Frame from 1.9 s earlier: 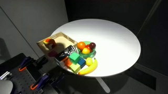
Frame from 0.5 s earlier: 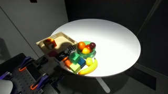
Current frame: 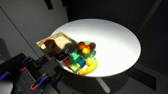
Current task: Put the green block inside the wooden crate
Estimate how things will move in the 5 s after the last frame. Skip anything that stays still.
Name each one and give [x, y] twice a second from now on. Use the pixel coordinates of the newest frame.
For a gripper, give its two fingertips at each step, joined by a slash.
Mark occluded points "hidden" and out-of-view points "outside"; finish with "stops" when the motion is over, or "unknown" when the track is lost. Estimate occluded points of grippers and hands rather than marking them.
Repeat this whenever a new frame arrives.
gripper: [65, 7]/[51, 10] [72, 19]/[60, 18] [74, 30]/[63, 26] [76, 36]/[66, 31] [76, 36]/[66, 31] [78, 45]/[68, 40] [80, 53]/[71, 48] [81, 56]/[71, 52] [80, 58]/[71, 53] [78, 60]/[73, 57] [77, 59]/[72, 56]

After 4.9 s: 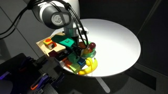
green block: [74, 58] [72, 55] [69, 52] [67, 50] [65, 48] [63, 45] [59, 43] [57, 43] [56, 43] [56, 43] [56, 40]
black and white patterned cube: [71, 52] [70, 51] [69, 51] [68, 51] [67, 50] stops
pink block: [53, 54] [53, 54] [52, 53] [50, 52] [49, 51] stops
gripper: [77, 59]/[72, 56] [75, 56]/[70, 53] [72, 52]/[67, 51] [69, 51]/[64, 49] [68, 49]/[63, 47] [66, 45]/[61, 44] [63, 43]/[58, 43] [60, 43]/[55, 42] [60, 43]/[55, 42] [60, 43]/[55, 42] [60, 40]/[54, 40]

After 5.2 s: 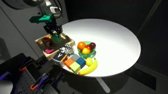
green block: [56, 38] [55, 36] [53, 35] [53, 35] [56, 38] stops
gripper: [60, 38]/[54, 38] [58, 36]/[53, 36] [56, 35]/[51, 34] [55, 35]/[49, 34] [55, 34]/[47, 33] [54, 32]/[47, 31] [53, 30]/[46, 28] [50, 30]/[45, 28] [46, 28]/[40, 27] [43, 26]/[36, 26] [42, 24]/[34, 24]

